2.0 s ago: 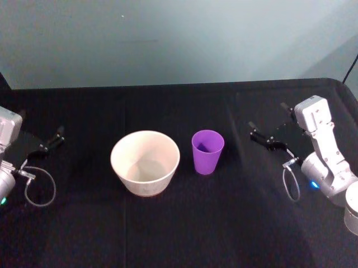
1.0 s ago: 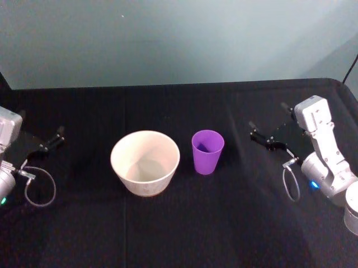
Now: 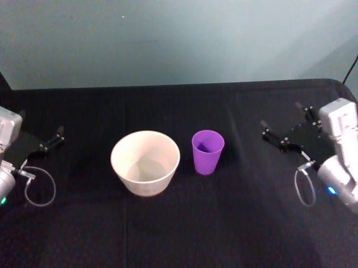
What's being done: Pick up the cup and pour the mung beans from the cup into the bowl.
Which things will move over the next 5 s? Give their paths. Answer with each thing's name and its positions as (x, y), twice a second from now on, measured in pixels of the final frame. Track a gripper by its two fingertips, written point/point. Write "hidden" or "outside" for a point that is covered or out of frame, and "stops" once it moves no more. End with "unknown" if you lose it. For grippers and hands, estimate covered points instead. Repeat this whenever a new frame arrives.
purple cup: (208, 151) (208, 151) (208, 151) (208, 151) (208, 151) (208, 151) (208, 151) (207, 151) (212, 137) (221, 114) (229, 93)
robot's right gripper: (264, 126)/(296, 108) (244, 163)/(267, 140) (220, 172)/(241, 148) (205, 170)/(227, 148) (197, 161)/(221, 141) (192, 157)/(216, 137) (191, 156)/(214, 137) (192, 154)/(212, 137) (193, 153)/(211, 138) (203, 132)/(221, 117) (215, 84)/(236, 68)

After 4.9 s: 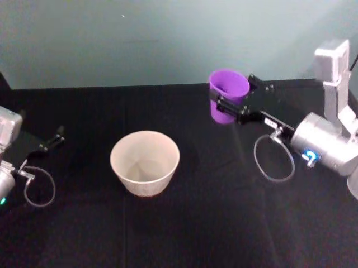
purple cup: (228, 95) (232, 83) (234, 78) stops
robot's right gripper: (212, 94)/(232, 78) (218, 76)/(239, 60) stops

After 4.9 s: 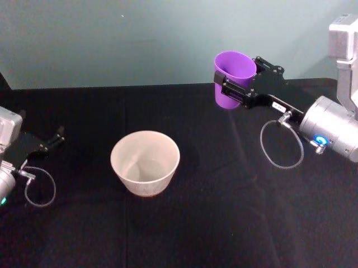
purple cup: (233, 79) (233, 79) (233, 79) (233, 79) (233, 79) (229, 74) (213, 71) (192, 80) (184, 95) (181, 105) (179, 111)
mung beans: hidden hidden hidden hidden hidden hidden hidden hidden (188, 98) (184, 109) (179, 117)
robot's right gripper: (217, 78)/(238, 63) (217, 78)/(238, 63) (217, 78)/(238, 62) (217, 78)/(238, 62) (217, 78)/(238, 62) (217, 75)/(238, 60) (194, 68)/(214, 54) (176, 91)/(193, 66) (173, 112)/(180, 83) (173, 121)/(175, 93) (172, 127)/(170, 101)

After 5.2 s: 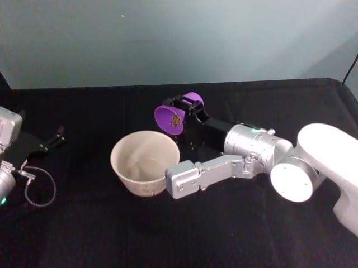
purple cup: (178, 113) (176, 115) (175, 115) (175, 115) (174, 115) (174, 114) (174, 113) (173, 111) (171, 107) (171, 106) (175, 98)
mung beans: (176, 119) (172, 124) (169, 129) (162, 140) (152, 155) (148, 163) (147, 166) (146, 168) stops
robot's right gripper: (171, 128)/(168, 103) (170, 131)/(164, 108) (170, 131)/(162, 109) (170, 131)/(161, 110) (170, 130)/(161, 110) (170, 130)/(160, 110) (170, 129)/(160, 110) (168, 126)/(158, 108) (167, 123)/(156, 106) (167, 121)/(154, 107) (171, 113)/(159, 97)

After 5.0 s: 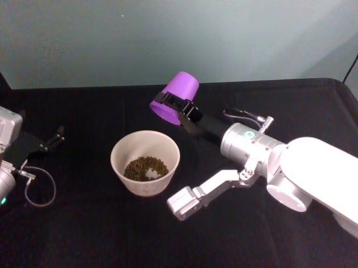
purple cup: (175, 98) (176, 97) (193, 89) (208, 88) (206, 90) (214, 90) (214, 105) (205, 132) (202, 143) (203, 145) (204, 147)
robot's right gripper: (171, 113)/(159, 97) (172, 111)/(164, 91) (186, 100)/(196, 72) (194, 94)/(212, 74) (192, 95)/(211, 77) (200, 87)/(220, 69) (196, 114)/(213, 98) (191, 136)/(208, 120) (190, 145)/(205, 129) (190, 148)/(205, 133) (190, 147)/(205, 133)

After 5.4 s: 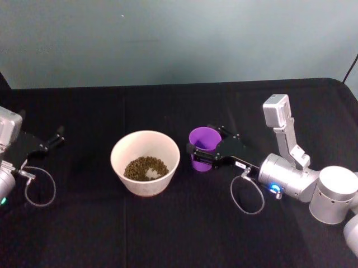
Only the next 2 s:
robot's right gripper: (189, 149)/(208, 131) (188, 150)/(209, 130) (210, 113)/(237, 97) (242, 100)/(274, 90) (245, 101)/(278, 91)

